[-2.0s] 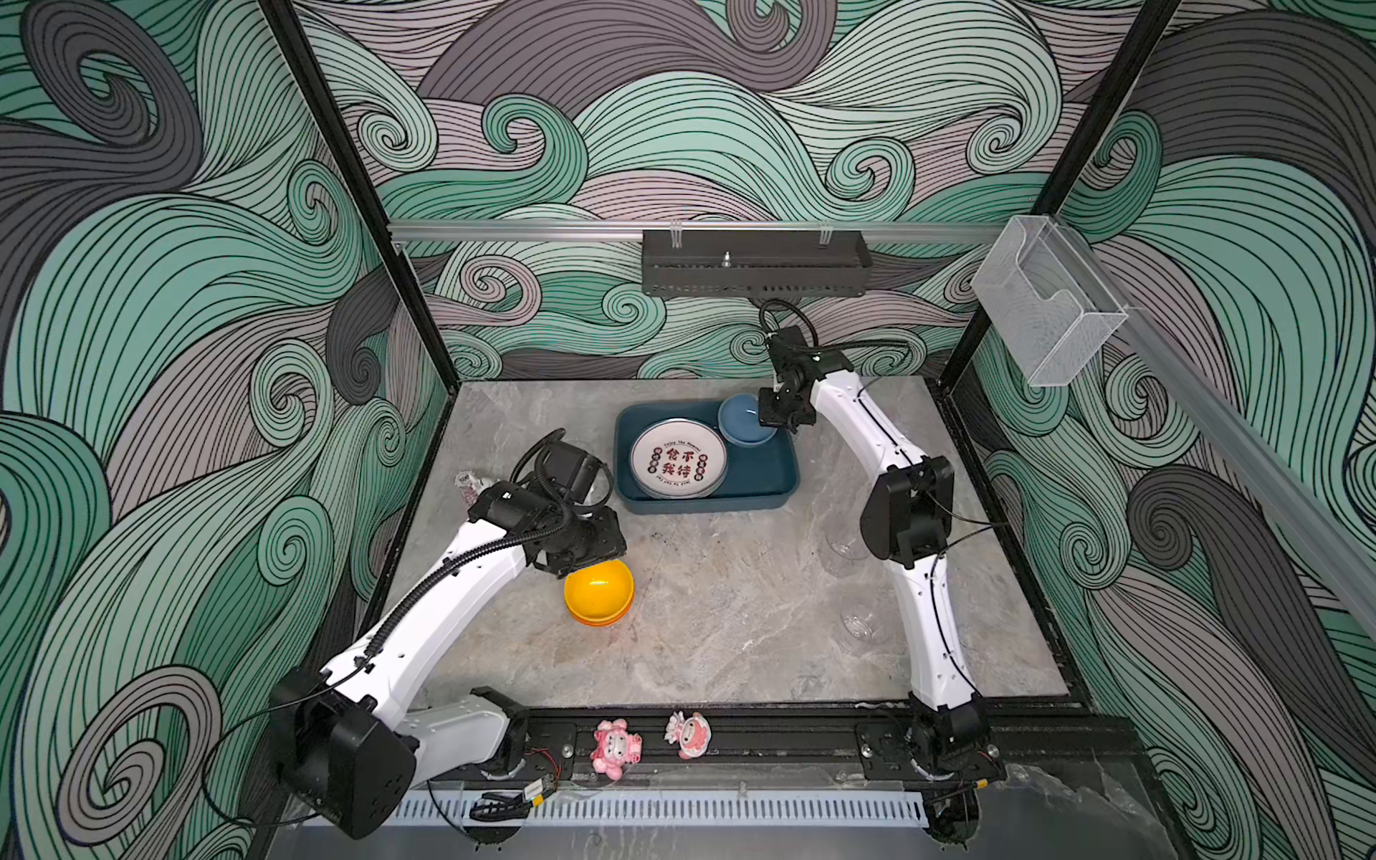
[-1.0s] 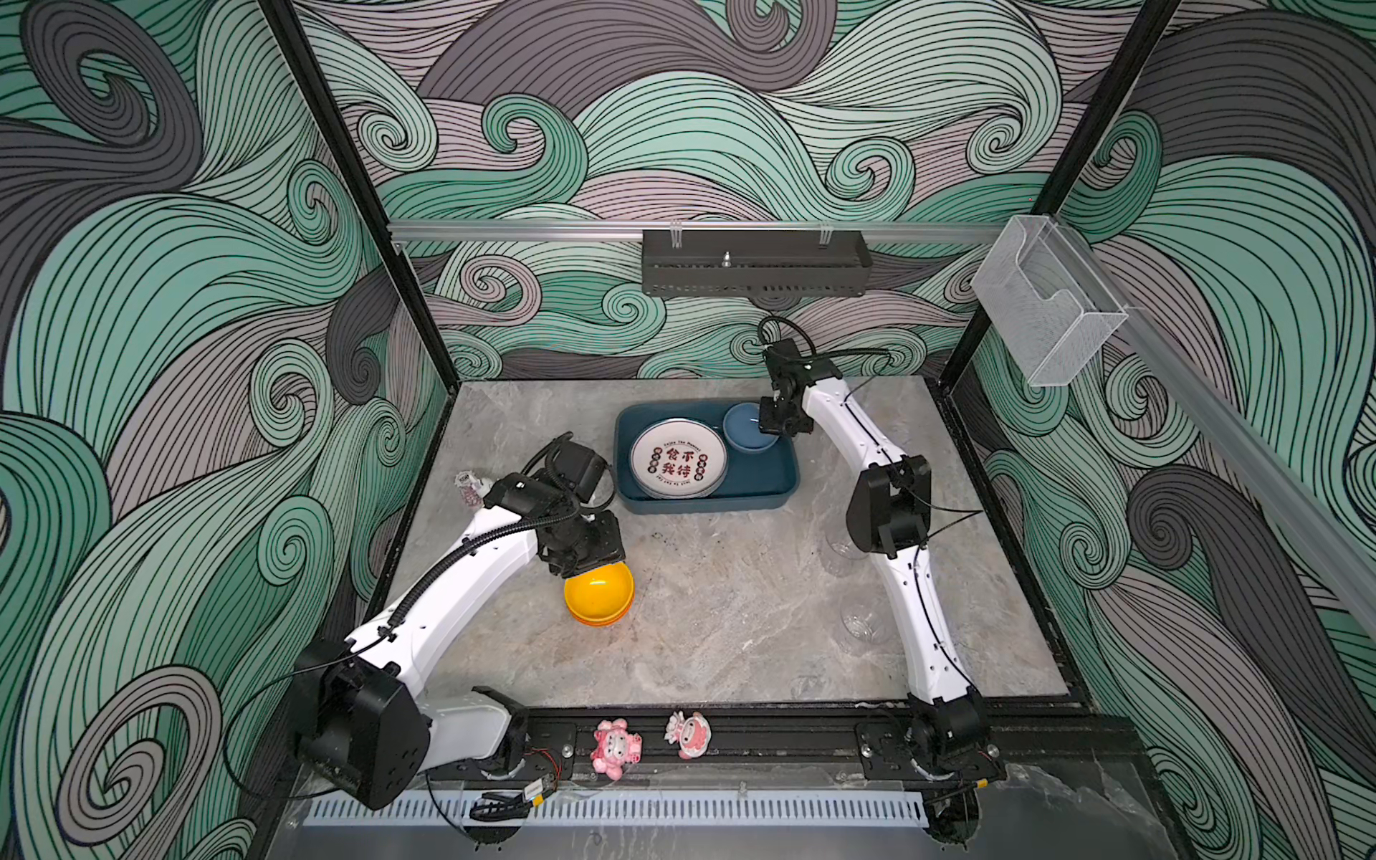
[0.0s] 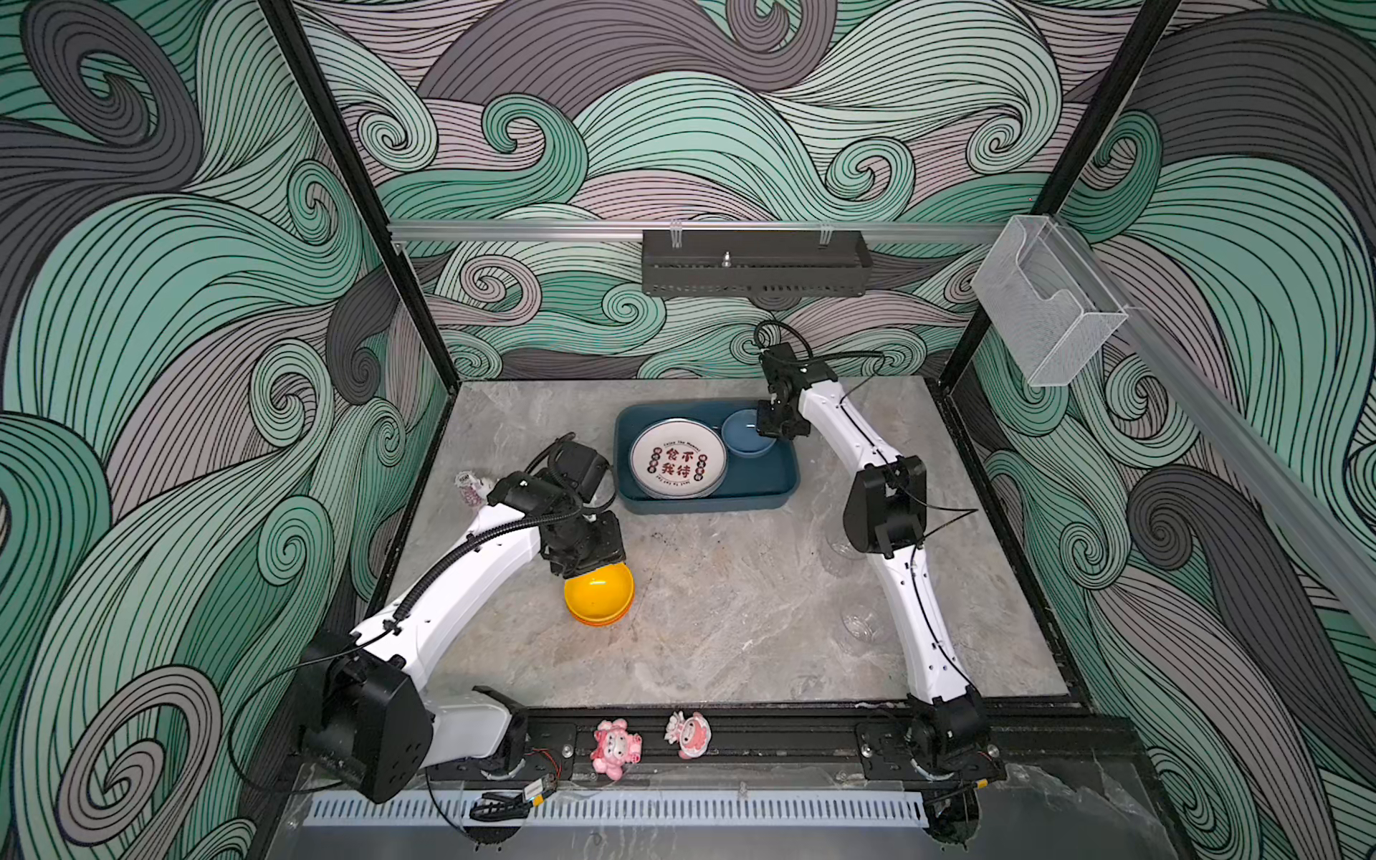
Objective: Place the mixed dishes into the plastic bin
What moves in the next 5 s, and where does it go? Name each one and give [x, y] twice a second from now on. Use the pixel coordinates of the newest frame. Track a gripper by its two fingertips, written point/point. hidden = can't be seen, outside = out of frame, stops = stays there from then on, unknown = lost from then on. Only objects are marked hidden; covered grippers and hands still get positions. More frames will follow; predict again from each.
yellow bowl: [598, 589] [598, 589] [598, 589] [598, 589] [598, 589] [598, 589] [598, 589] [598, 588] [600, 584] [607, 567] [621, 549]
robot's left gripper: [596, 566]/[624, 556] [596, 566]/[624, 556] [581, 562]/[610, 550] [551, 576]/[580, 563] [550, 593]/[573, 583] [551, 608]/[570, 599] [560, 604]/[569, 600] [567, 603]/[568, 602] [566, 599]/[567, 599] [573, 579]/[574, 579] [588, 564]/[588, 564]
robot's right gripper: [776, 433]/[780, 433] [772, 432]/[783, 433] [782, 416]/[795, 417] [756, 459]/[769, 461] [707, 530]/[717, 530] [699, 566]/[709, 565] [698, 567]/[708, 565] [699, 567]/[710, 565] [700, 570]/[711, 568] [702, 561]/[714, 559] [697, 529]/[712, 528]

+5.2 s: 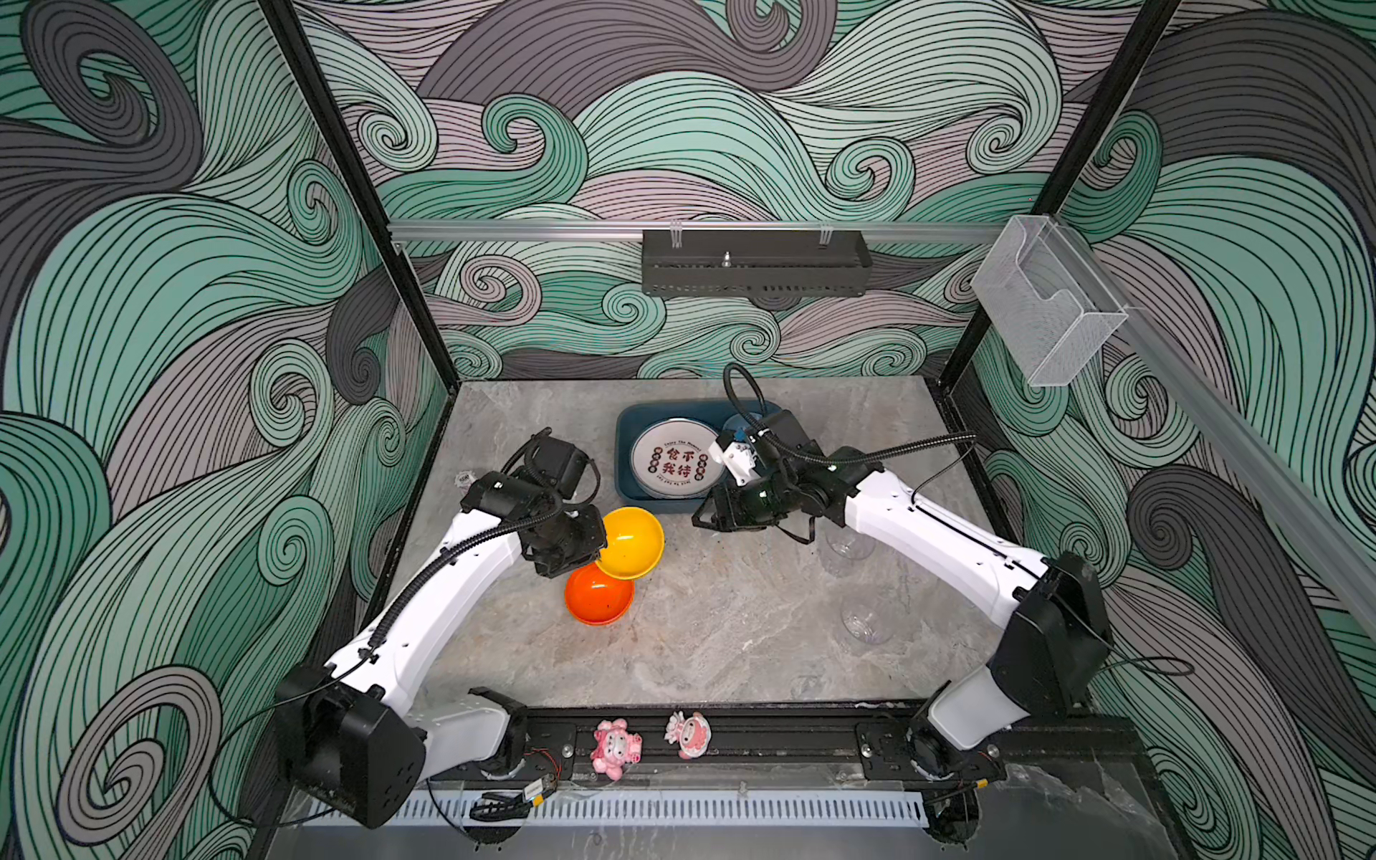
yellow bowl: [628, 542] [649, 531] [656, 529] [664, 527] [673, 525] [696, 508] [720, 473] [741, 436] [755, 415] stops
robot's left gripper: [597, 557]/[598, 556] [618, 545]/[619, 545] [625, 542]/[625, 542] [627, 540]/[632, 537] [625, 537]/[645, 528] [609, 547]/[634, 537] [595, 558]/[626, 546] [590, 567]/[621, 554] [586, 570]/[616, 557] stops
robot's right gripper: [693, 522]/[711, 522] [683, 519]/[701, 519] [676, 524]/[688, 524] [687, 525]/[692, 525] [700, 520]/[702, 520] [726, 505]/[728, 505] [749, 472]/[751, 472] [770, 432]/[771, 432] [782, 419]/[783, 419] stops

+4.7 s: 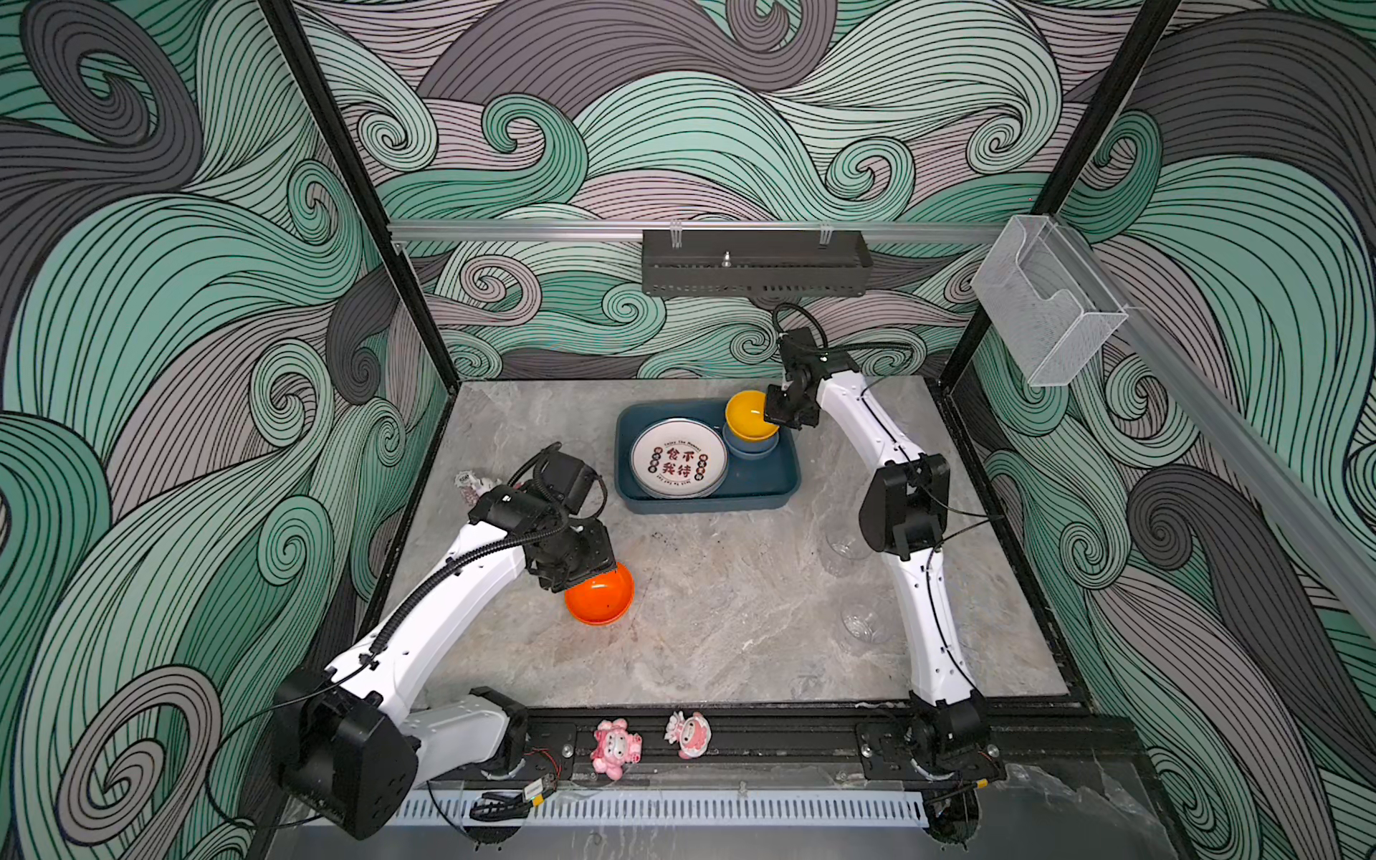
robot's left gripper: [584, 577]/[614, 564] [584, 578]/[614, 565] [584, 579]/[613, 567] [583, 581]/[612, 568] [582, 581]/[612, 568] [569, 584]/[600, 570] [553, 597]/[583, 582] [541, 619]/[574, 600] [551, 631]/[578, 615] [568, 625]/[581, 617] [581, 616]/[582, 614]
robot's right gripper: [778, 420]/[780, 420] [778, 425]/[780, 426] [776, 429]/[778, 429] [771, 429]/[779, 431] [775, 419]/[786, 422] [778, 416]/[790, 419] [755, 453]/[767, 458] [727, 504]/[741, 509] [699, 558]/[713, 559] [691, 561]/[705, 561] [688, 565]/[702, 565]

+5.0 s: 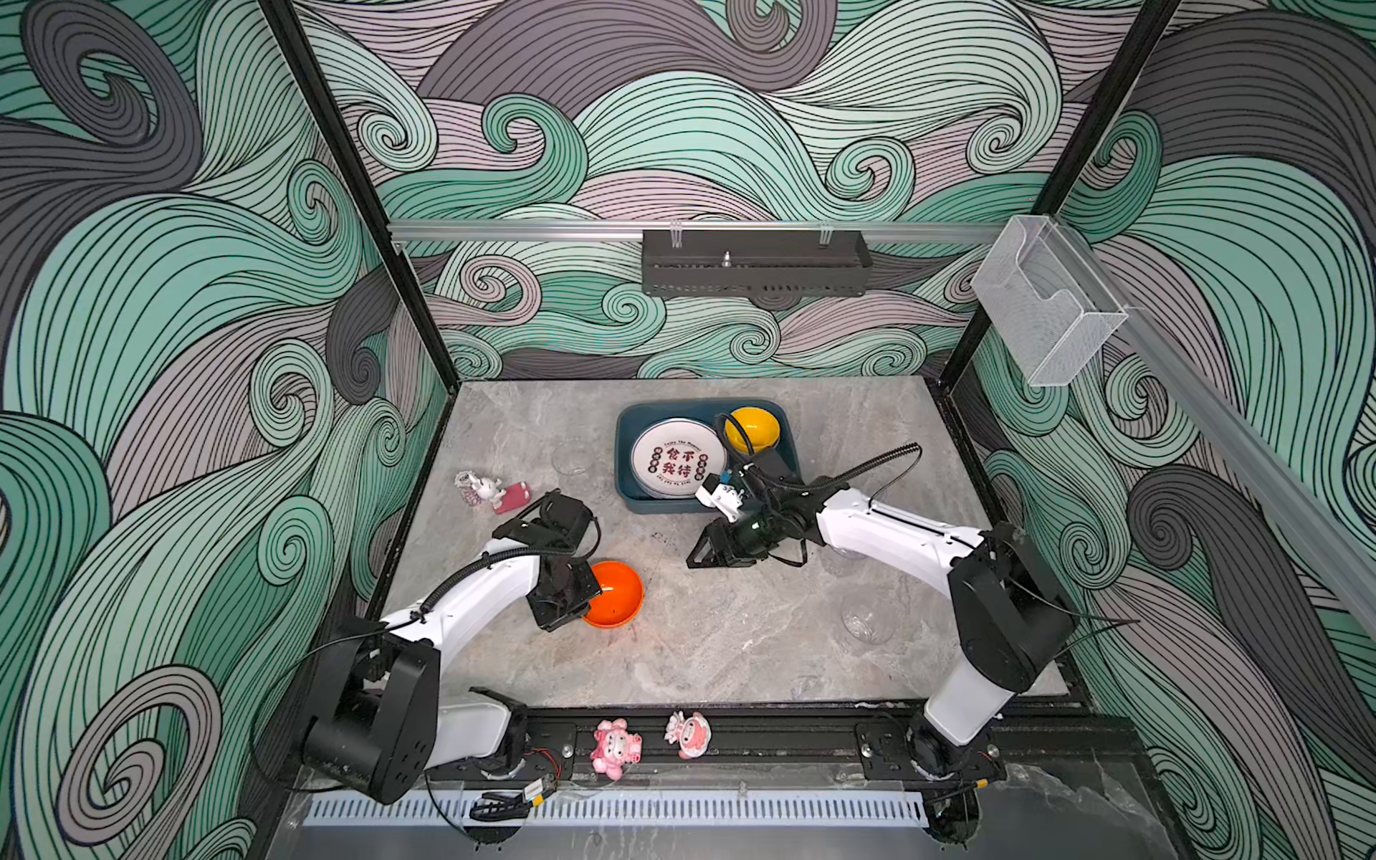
orange bowl: [608, 591] [613, 585] [626, 555] [647, 531] [656, 531] [660, 531] [660, 529] [673, 527] [687, 522] [711, 505] [738, 463]
robot's left gripper: [581, 615]/[582, 614] [586, 606]/[587, 605] [601, 576]/[602, 575] [620, 551]/[621, 551] [630, 550]/[631, 550] [633, 550]/[635, 549] [634, 548]/[635, 547] [633, 549]/[648, 541] [629, 543]/[653, 531] [621, 551]/[646, 537] [612, 559]/[637, 546]
robot's right gripper: [688, 565]/[702, 565] [690, 560]/[705, 560] [693, 542]/[709, 541] [690, 522]/[707, 522] [686, 513]/[701, 514] [682, 518]/[695, 518] [682, 520]/[689, 519] [697, 522]/[700, 522] [710, 513]/[711, 512] [738, 500]/[739, 499] [767, 462]/[768, 462]

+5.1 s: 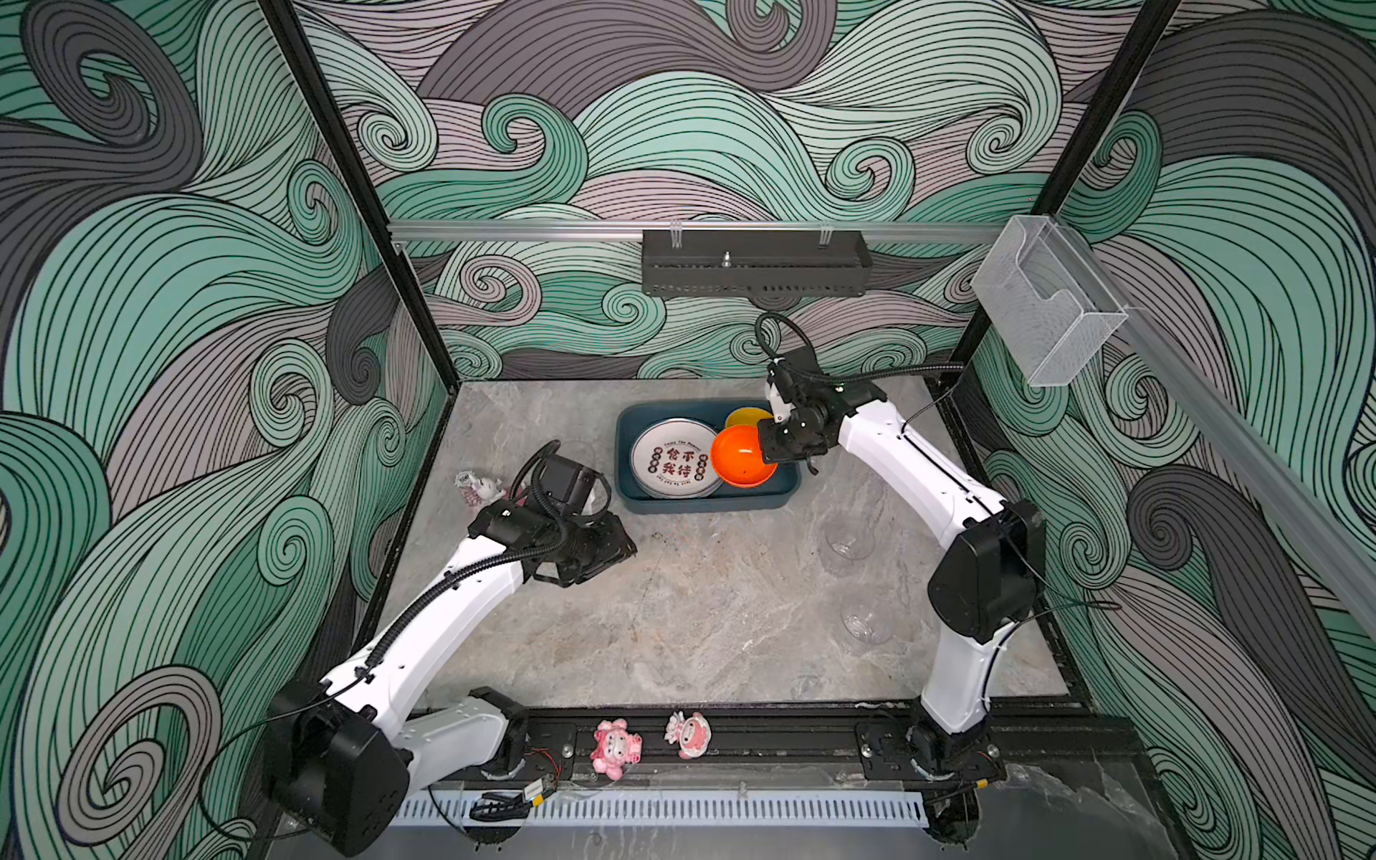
orange bowl: [744, 454] [752, 431] stops
robot's left gripper: [610, 562]/[635, 549] [605, 567]/[630, 552] [604, 566]/[628, 552] [608, 571]/[631, 556] [609, 571]/[632, 557] [610, 572]/[633, 558] [609, 574]/[633, 560] [606, 573]/[629, 559] [588, 542]/[612, 527] [576, 509]/[601, 494] [555, 492]/[582, 474]
robot's right gripper: [771, 452]/[773, 452] [782, 430]/[783, 430] [781, 418]/[782, 418] [780, 420]/[781, 420] [778, 424]/[779, 425] [776, 423]/[777, 424] [774, 425]/[781, 427] [782, 420]/[795, 422] [792, 437]/[807, 440] [769, 474]/[785, 477] [732, 492]/[750, 493]

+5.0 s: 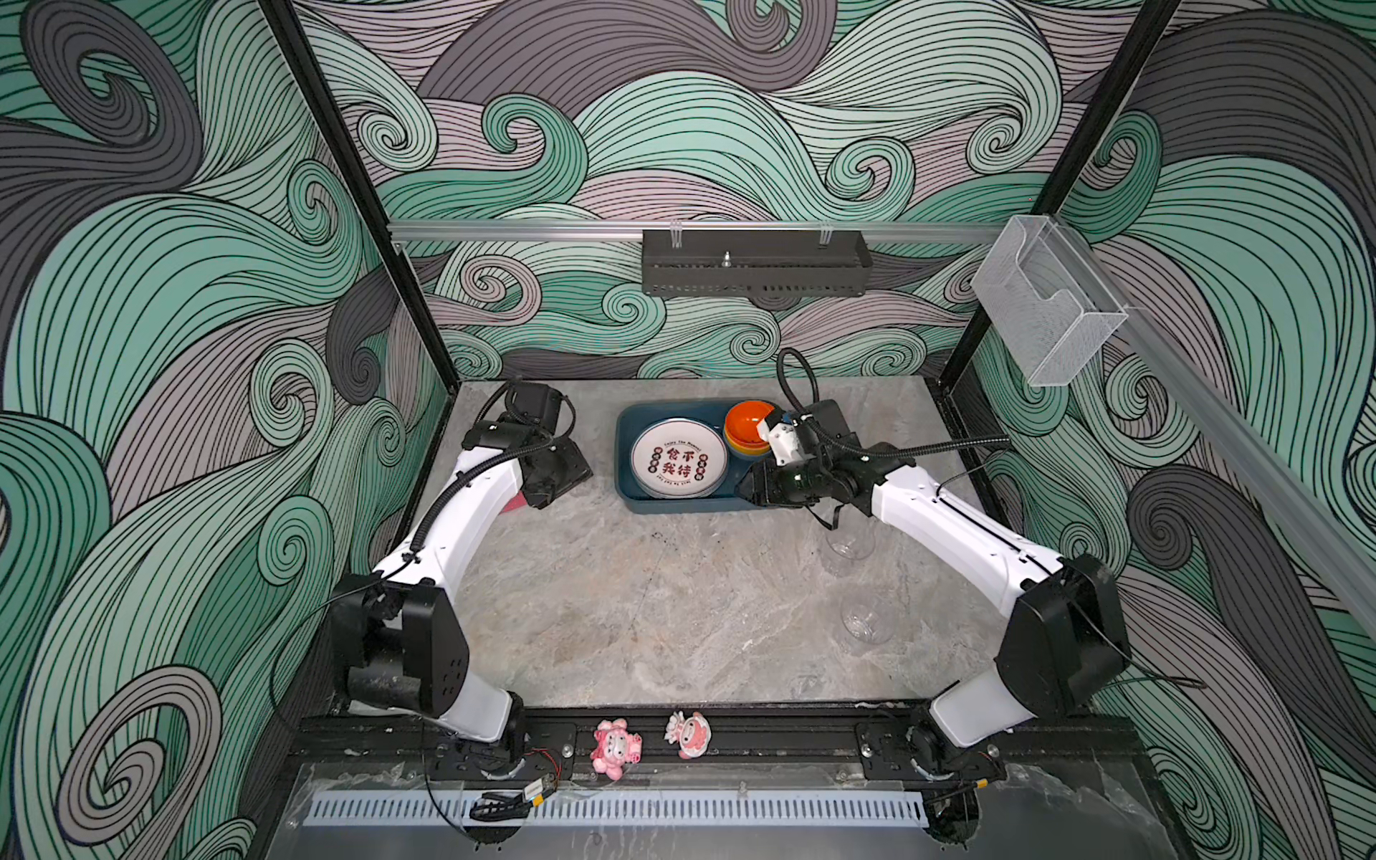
clear plastic cup: [574, 462] [574, 462] [574, 462] [574, 462] [578, 465] [595, 481] [613, 497] [644, 513] [670, 527] [677, 529] [684, 531]
robot's left gripper: [557, 492]/[583, 474] [544, 485]/[567, 467] [549, 486]/[567, 471] [561, 484]/[563, 483] [556, 483]/[557, 482] [564, 491]/[565, 490] [591, 513]/[592, 513] [627, 526]/[628, 526] [645, 529]/[646, 528] [652, 532]/[653, 532] [658, 528]/[659, 527]
robot's right gripper: [735, 491]/[752, 493] [727, 502]/[744, 501] [730, 510]/[746, 509] [731, 511]/[748, 511] [731, 512]/[748, 512] [734, 502]/[752, 503] [734, 490]/[752, 490] [721, 499]/[738, 499] [699, 504]/[716, 503] [683, 510]/[700, 508] [688, 511]/[702, 510]

